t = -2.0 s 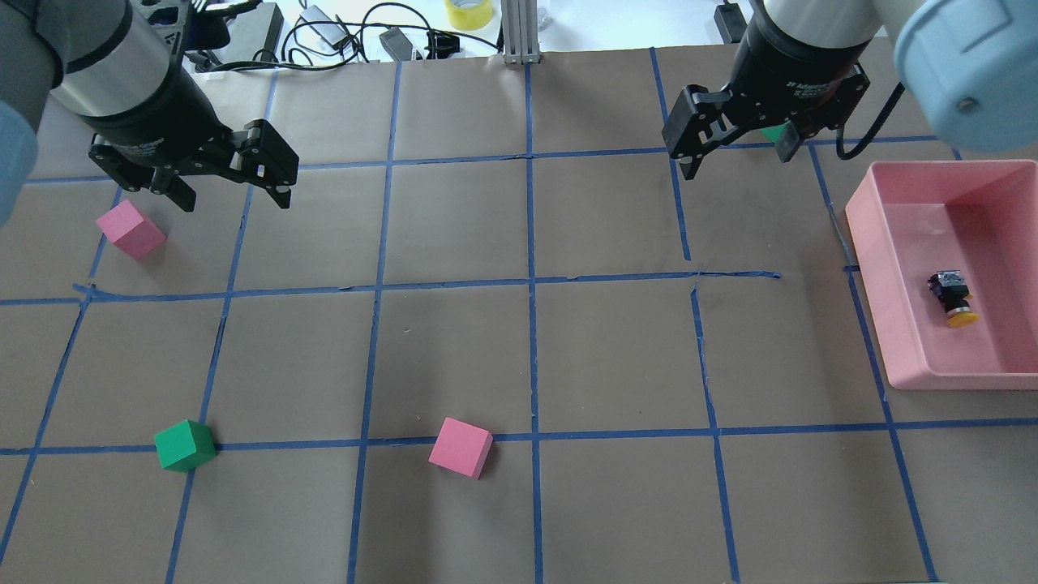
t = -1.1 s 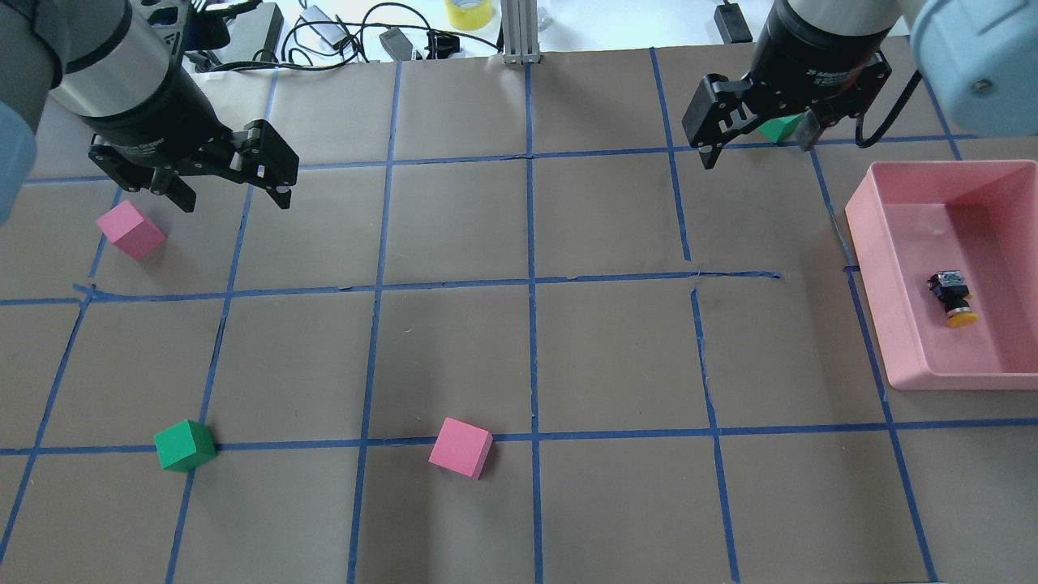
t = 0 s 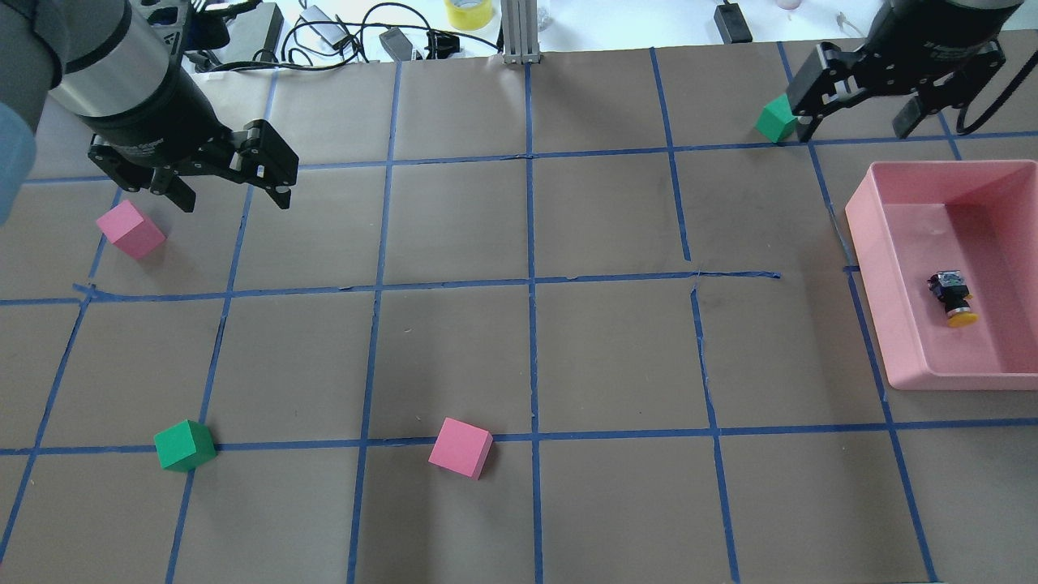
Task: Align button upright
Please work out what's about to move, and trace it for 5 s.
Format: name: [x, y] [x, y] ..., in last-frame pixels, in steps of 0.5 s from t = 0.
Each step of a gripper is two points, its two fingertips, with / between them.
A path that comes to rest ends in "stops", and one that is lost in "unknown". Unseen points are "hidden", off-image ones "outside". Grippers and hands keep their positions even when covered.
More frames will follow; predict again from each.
robot's right gripper: [827, 133]/[916, 131] [885, 126]/[968, 126] [954, 163]/[1033, 165] [959, 224]/[1023, 219] [950, 259]/[1011, 251] [947, 269]/[1007, 262] [946, 274]/[1004, 269] [945, 279]/[1004, 274] [944, 280]/[1002, 276] [935, 286]/[993, 284] [929, 294]/[986, 292]

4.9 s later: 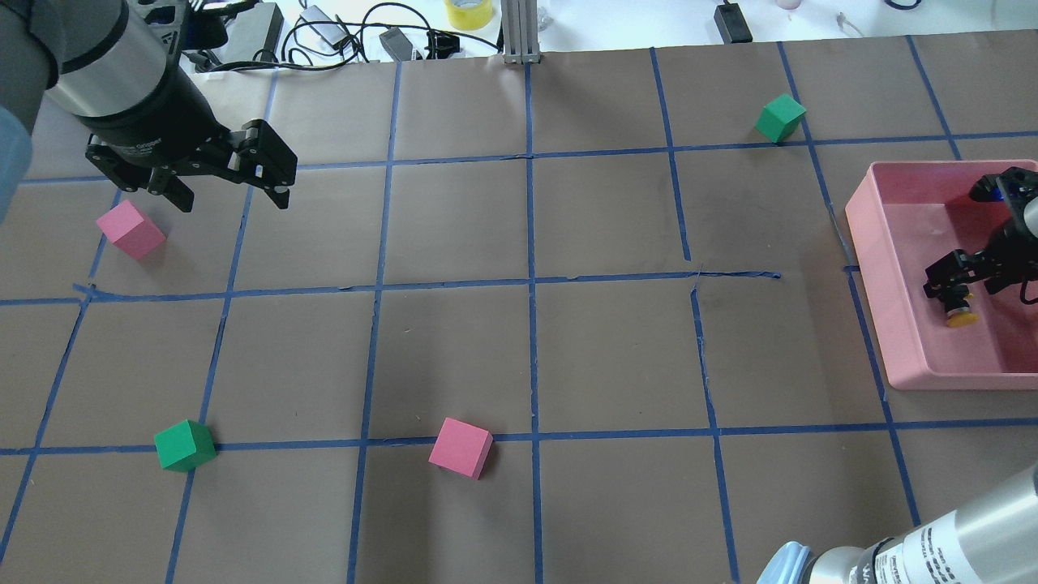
black push button with yellow cap: [952, 298] [954, 298] [964, 292] [968, 244] [972, 196] [922, 175] [777, 200] [632, 226] [530, 250] [511, 270] [512, 277]
robot's right gripper: [931, 292]/[988, 290] [933, 301]/[985, 298] [945, 301]/[972, 300] [961, 272]/[990, 270] [977, 203]/[1008, 198] [887, 164]/[919, 158] [694, 186]/[725, 184] [569, 226]/[598, 225] [511, 257]/[538, 257] [498, 273]/[524, 272] [500, 280]/[527, 279]

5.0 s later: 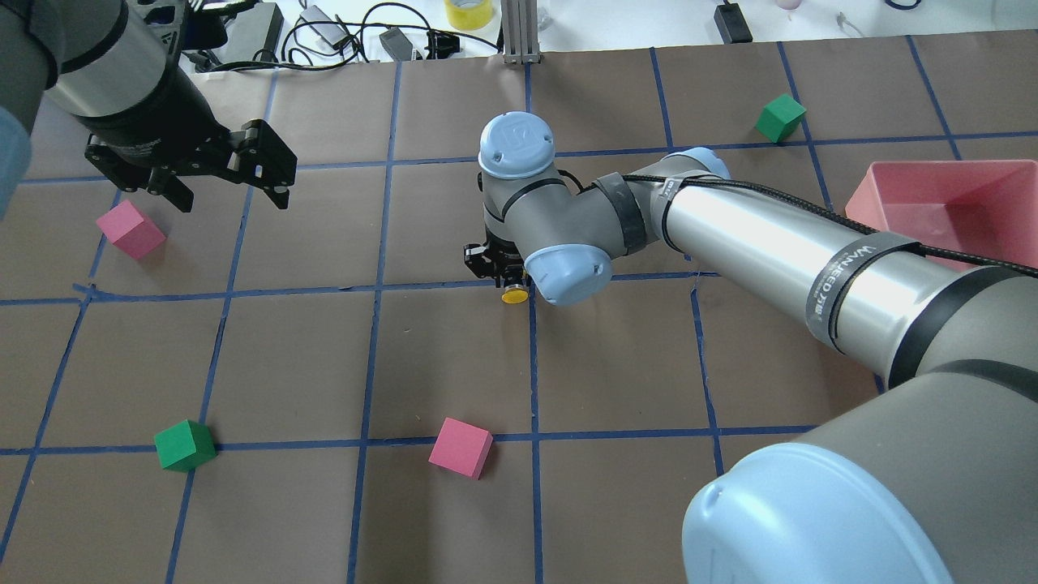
robot's left gripper: [194, 205]/[282, 201] [194, 205]/[282, 201] [194, 205]/[282, 201] [194, 205]/[282, 201] [190, 196]/[278, 194] [202, 162]/[287, 160] [270, 178]/[345, 176] [357, 223]/[425, 223] [422, 259]/[486, 254] [465, 275]/[525, 271] [480, 289]/[533, 285]
robot's right gripper: [501, 280]/[527, 279] [506, 294]/[533, 292] [499, 287]/[539, 285] [509, 260]/[565, 255] [604, 220]/[676, 213] [675, 175]/[759, 165] [684, 172]/[771, 162] [697, 170]/[783, 162] stops

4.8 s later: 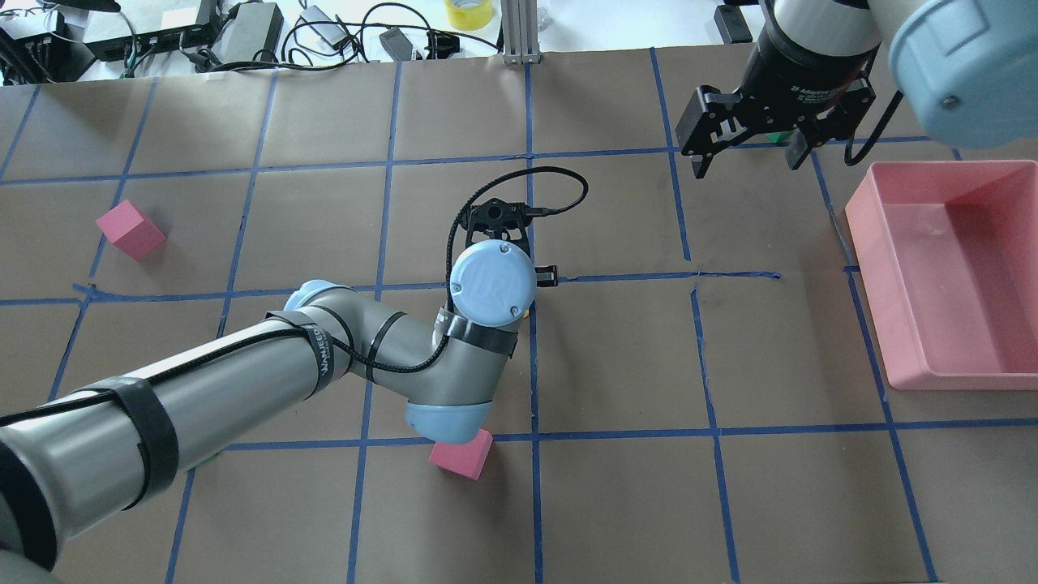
black push button with yellow cap: hidden hidden hidden hidden hidden hidden [510, 243] [524, 248] [529, 257] [533, 265] [537, 271]
robot's left gripper: [477, 283]/[533, 278] [480, 296]/[530, 293] [487, 303]/[532, 302] [503, 294]/[525, 295] [476, 249]/[499, 250] [462, 242]/[484, 237] [509, 256]/[525, 241] [525, 261]/[536, 243] [533, 277]/[544, 259] [537, 280]/[548, 261] [527, 283]/[552, 243]

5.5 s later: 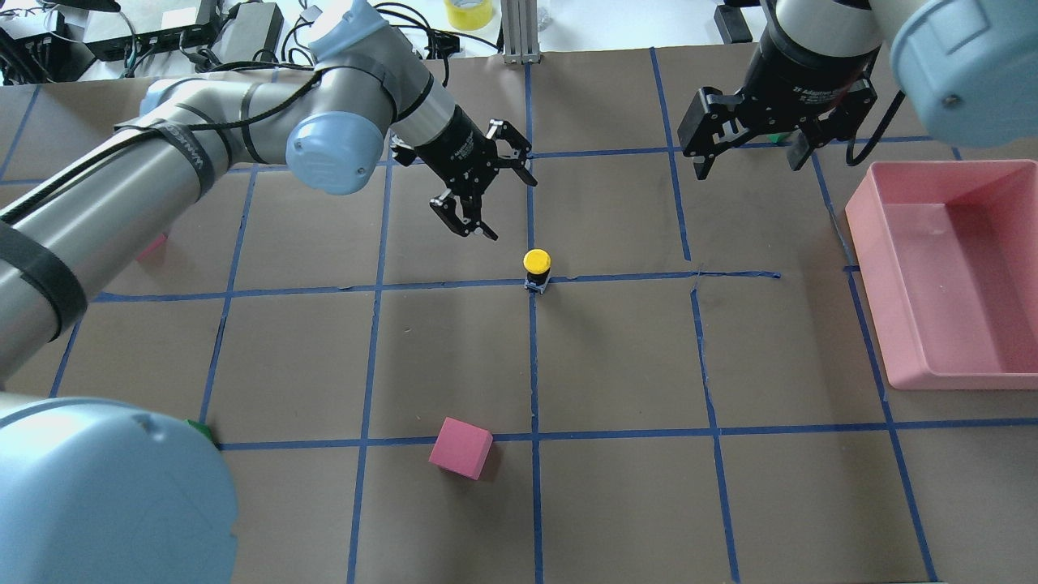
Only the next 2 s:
robot's left gripper: [495, 238]/[530, 189] [405, 188]/[460, 139] [304, 174]/[387, 153] [282, 163]/[366, 162] [249, 159]/[334, 155]

